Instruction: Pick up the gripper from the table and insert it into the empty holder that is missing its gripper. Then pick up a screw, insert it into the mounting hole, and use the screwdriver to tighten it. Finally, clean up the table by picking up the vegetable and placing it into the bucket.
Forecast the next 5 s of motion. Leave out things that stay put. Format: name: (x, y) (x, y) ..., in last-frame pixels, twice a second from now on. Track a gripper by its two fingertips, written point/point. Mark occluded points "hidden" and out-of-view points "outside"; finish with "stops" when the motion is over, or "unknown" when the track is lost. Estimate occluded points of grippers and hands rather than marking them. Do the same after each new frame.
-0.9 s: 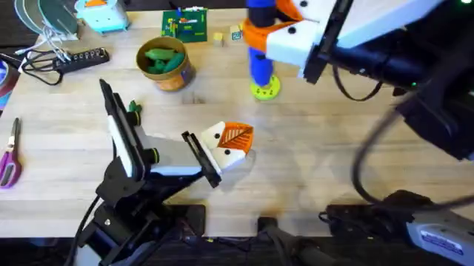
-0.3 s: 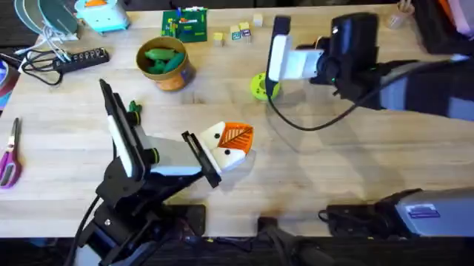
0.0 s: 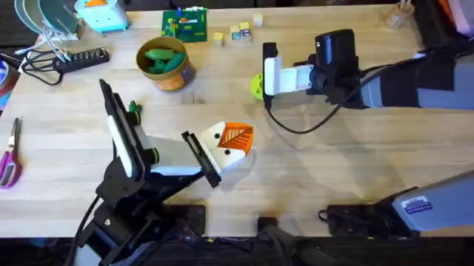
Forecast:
green toy vegetable bundle: (133, 118) (133, 118) (133, 118) hidden (133, 118) (133, 118) (133, 118) (128, 113) (116, 99) (127, 82) (143, 65)
left gripper: (252, 126)/(253, 129) (252, 126)/(253, 129) (236, 104)/(265, 137) (174, 68)/(219, 86) (150, 67)/(188, 72) (130, 84)/(171, 83) (113, 103)/(153, 99) (104, 109)/(136, 103) (107, 93)/(121, 92) (121, 74)/(132, 74) (138, 54)/(149, 53)
right gripper: (298, 72)/(297, 58) (302, 80)/(298, 50) (287, 71)/(298, 46) (285, 60)/(304, 36) (281, 64)/(301, 41) (281, 67)/(300, 44) (281, 67)/(300, 44) (281, 67)/(300, 44) (281, 67)/(300, 44) (282, 70)/(300, 45) (283, 73)/(299, 47)

